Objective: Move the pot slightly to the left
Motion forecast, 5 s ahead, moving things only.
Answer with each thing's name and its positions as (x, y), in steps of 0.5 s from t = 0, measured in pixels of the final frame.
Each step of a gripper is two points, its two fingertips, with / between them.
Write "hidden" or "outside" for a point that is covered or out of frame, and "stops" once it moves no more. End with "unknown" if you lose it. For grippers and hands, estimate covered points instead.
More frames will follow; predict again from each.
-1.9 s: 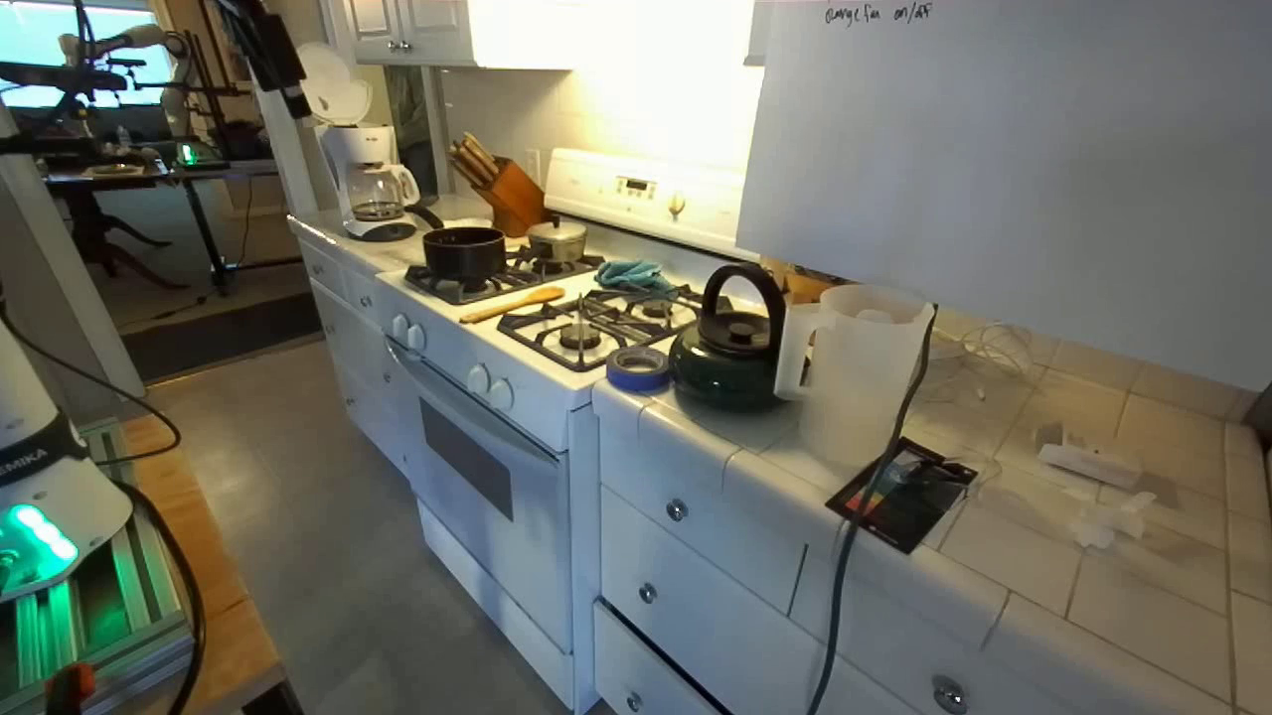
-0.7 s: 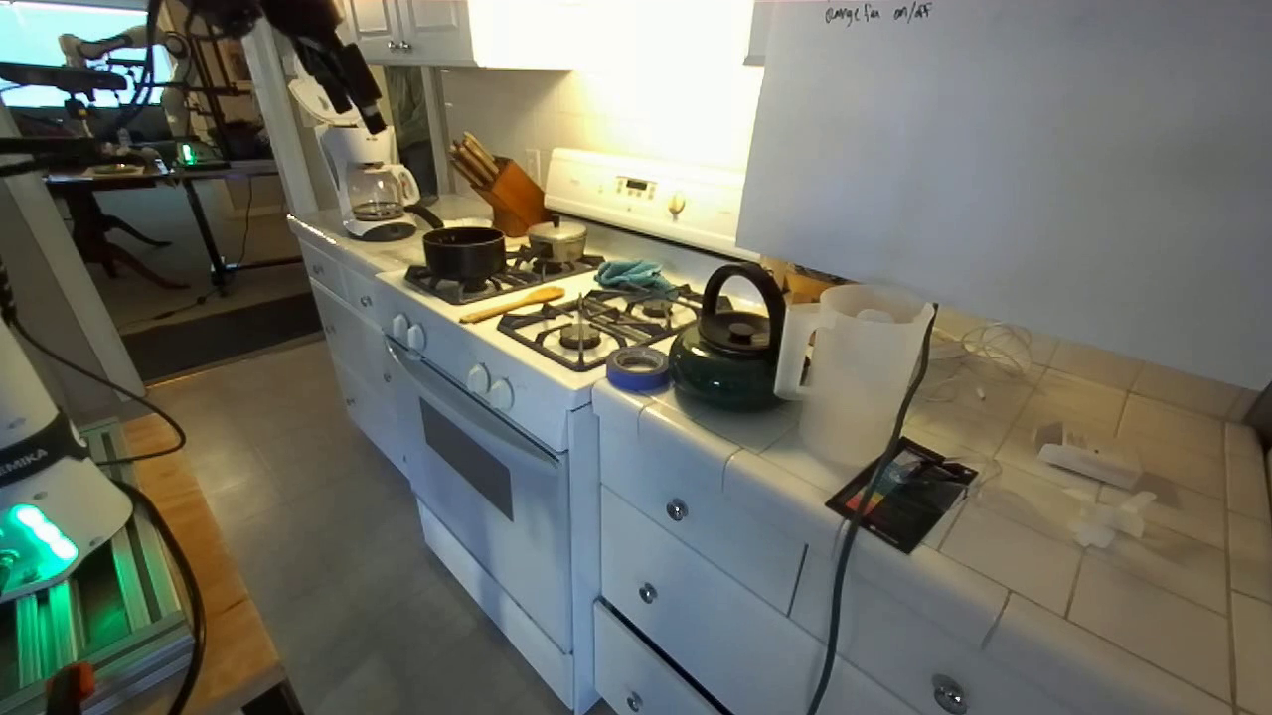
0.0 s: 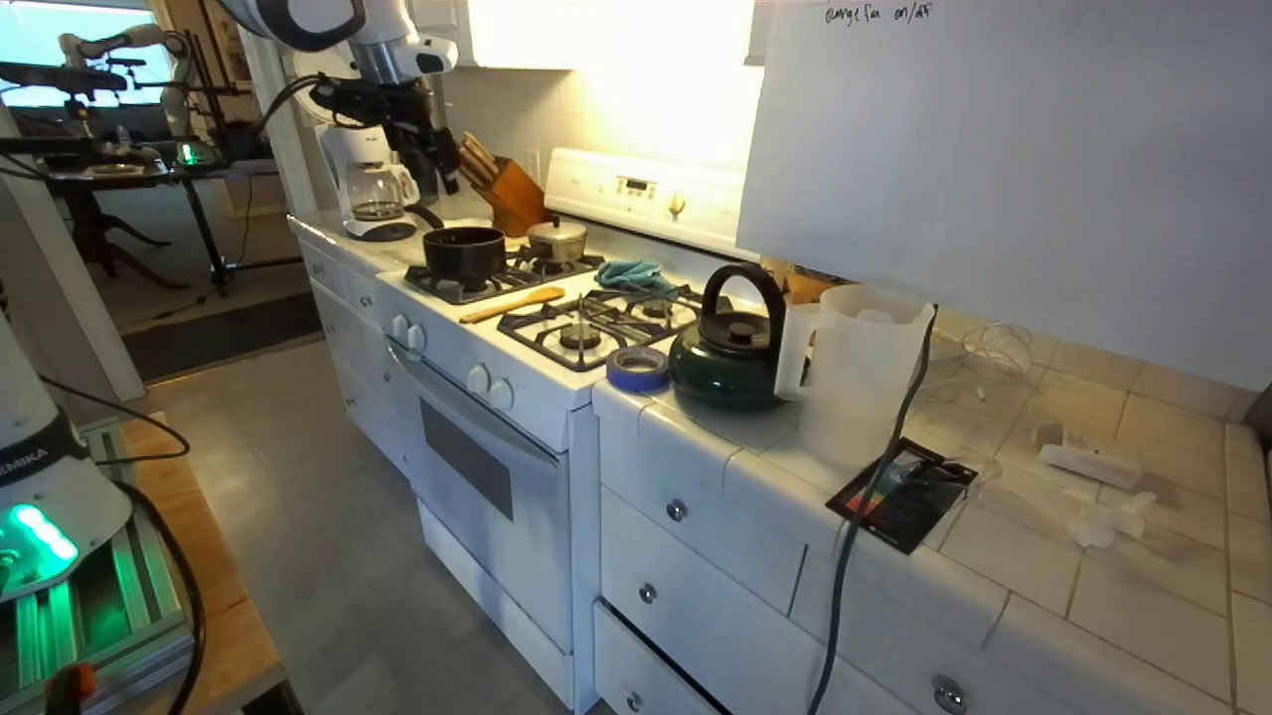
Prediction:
gripper: (454, 192)/(422, 179) (482, 214)/(451, 200) (486, 212)/(455, 199) (524, 206)/(492, 199) (535, 216)/(502, 212) (543, 218)/(511, 214) (546, 218)/(514, 215) (553, 236)/(521, 234) (553, 240)/(520, 239) (551, 248)/(521, 246) (543, 246)/(523, 245)

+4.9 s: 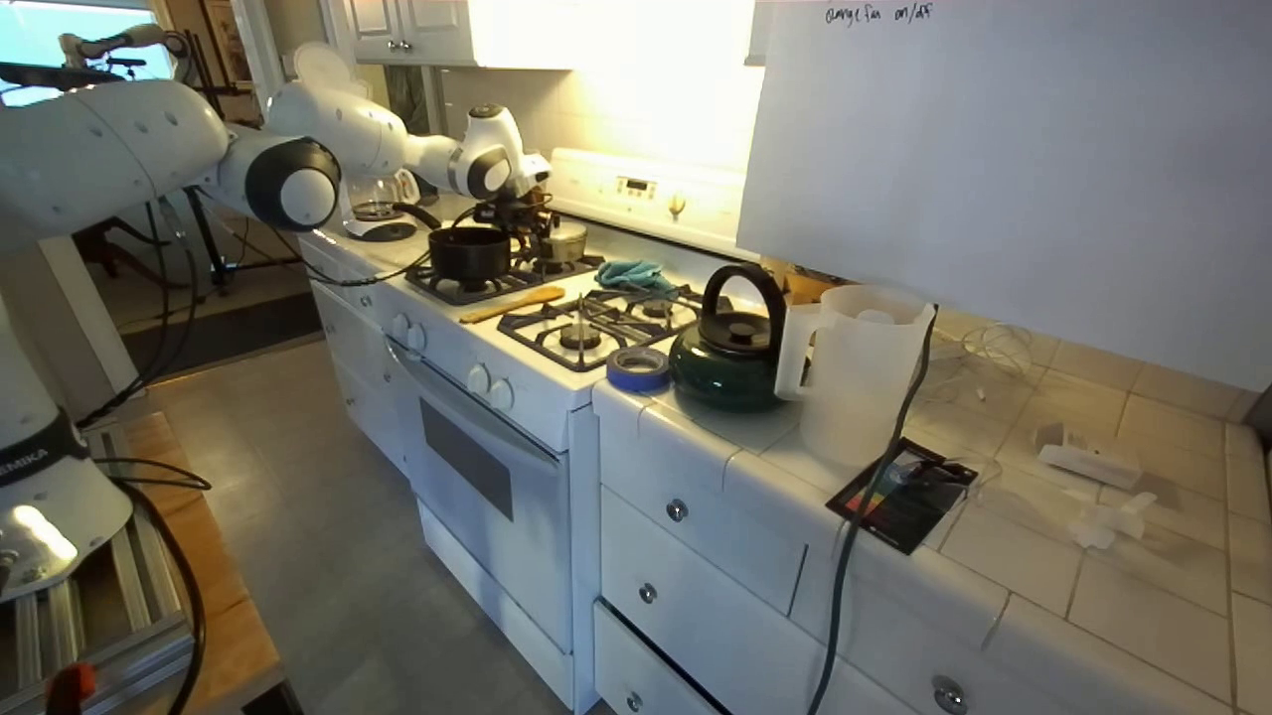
gripper: (544, 247)/(525, 246) (545, 239)/(514, 236) (548, 242)/(517, 237) (552, 253)/(523, 247) (547, 251)/(532, 247) (538, 243)/(524, 239) (535, 230)/(505, 222) (543, 232)/(515, 223) (531, 239)/(519, 234) stops

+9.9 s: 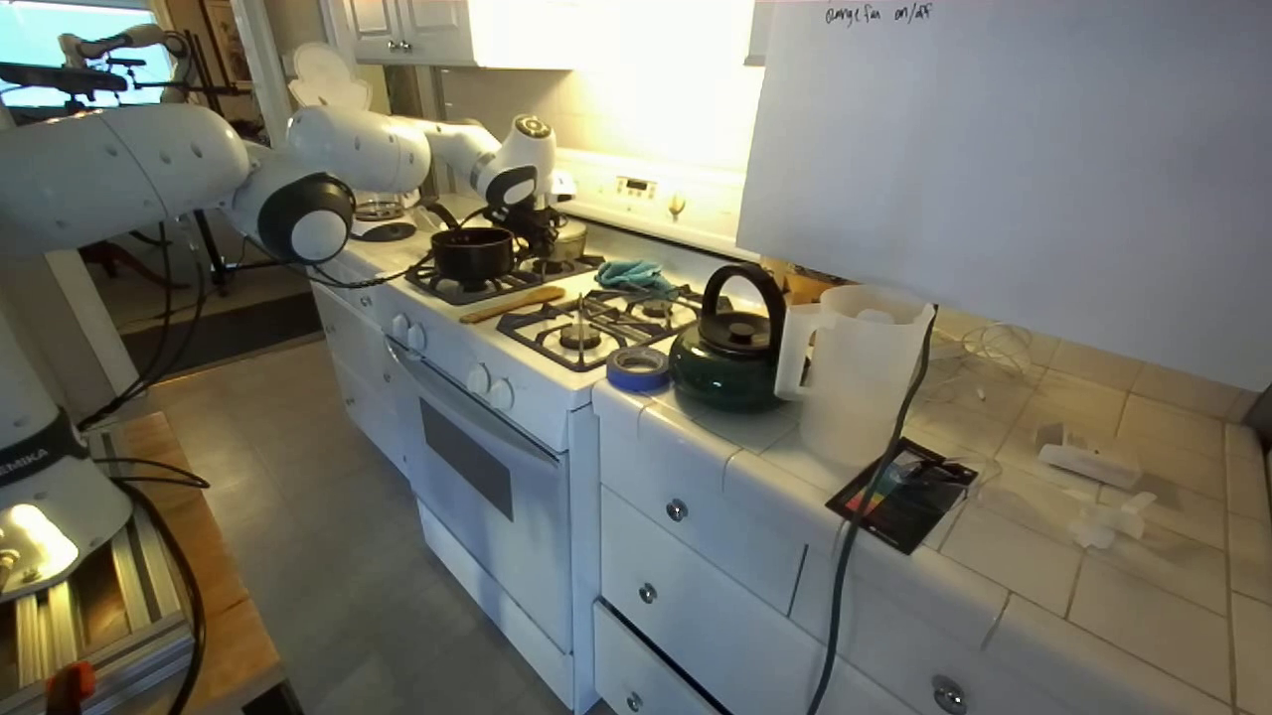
gripper: (534, 251)/(534, 251) (534, 250)/(534, 250) (540, 236)/(539, 236) (535, 229)/(535, 229) (541, 231)/(531, 226) (550, 238)/(526, 225) (560, 261)/(534, 243) (552, 253)/(525, 233) (543, 250)/(518, 227) stops

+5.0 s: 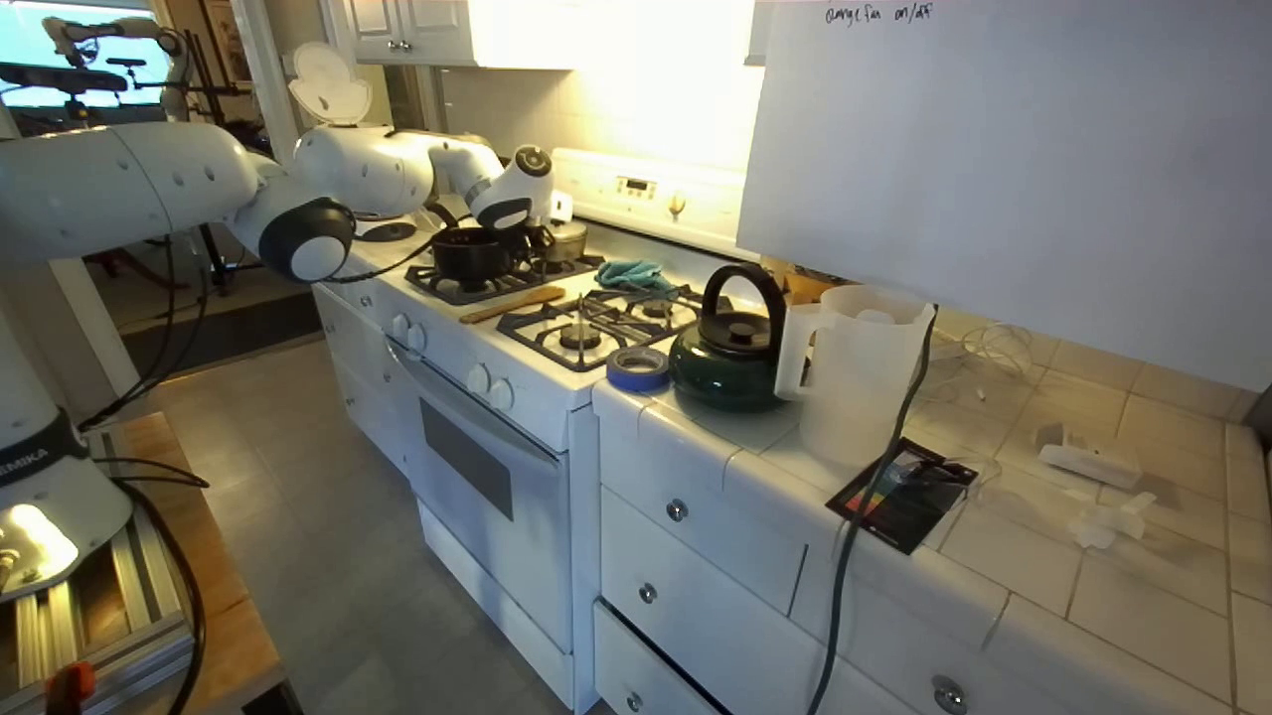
small silver pot with lid: (559, 240) (558, 239) (557, 238) (564, 220) (551, 212) (547, 233) stops
gripper: (538, 257)/(519, 236) (534, 253)/(527, 245) (533, 252)/(528, 246) (538, 234)/(533, 228) (532, 218)/(526, 212) (529, 207)/(524, 201) (552, 216)/(547, 211) (526, 217)/(521, 213) (494, 214)/(489, 210) (521, 213)/(505, 201) (501, 217)/(473, 202)

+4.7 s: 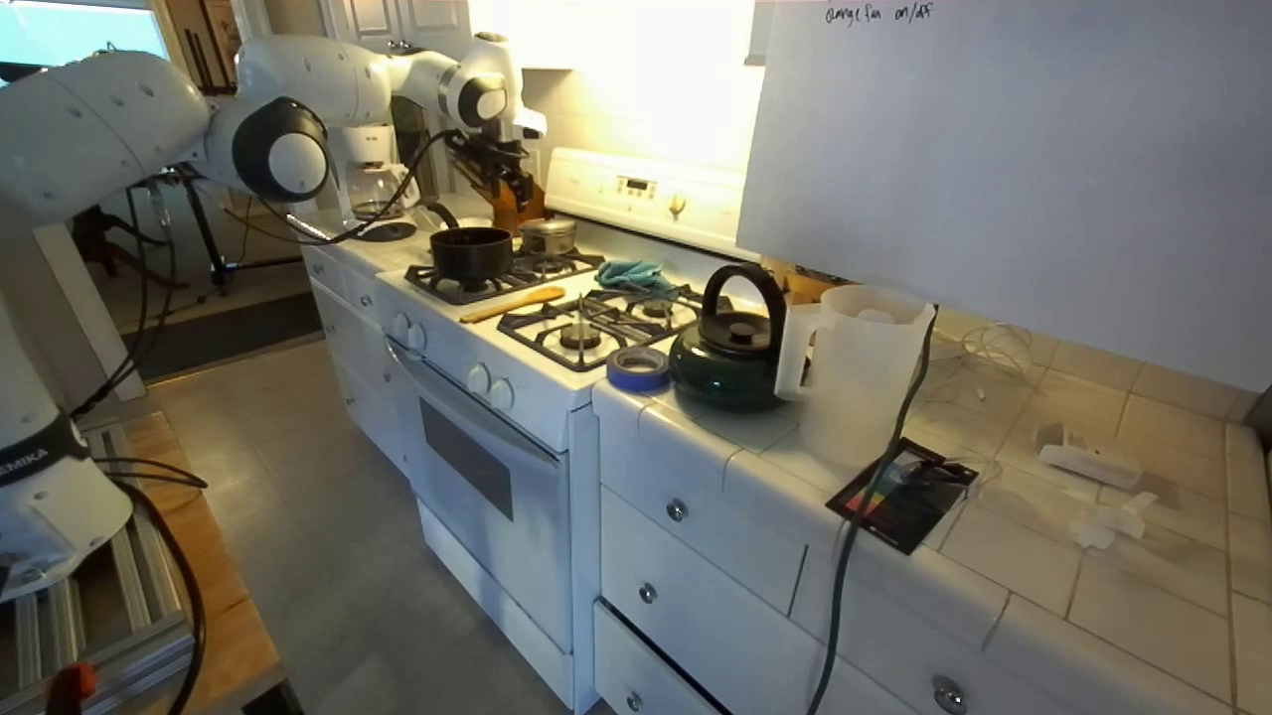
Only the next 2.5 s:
gripper: (521, 213)/(499, 199) (486, 221)/(456, 206) (439, 220)/(402, 209) (435, 218)/(397, 207) (407, 216)/(368, 207) (327, 196)/(282, 192)

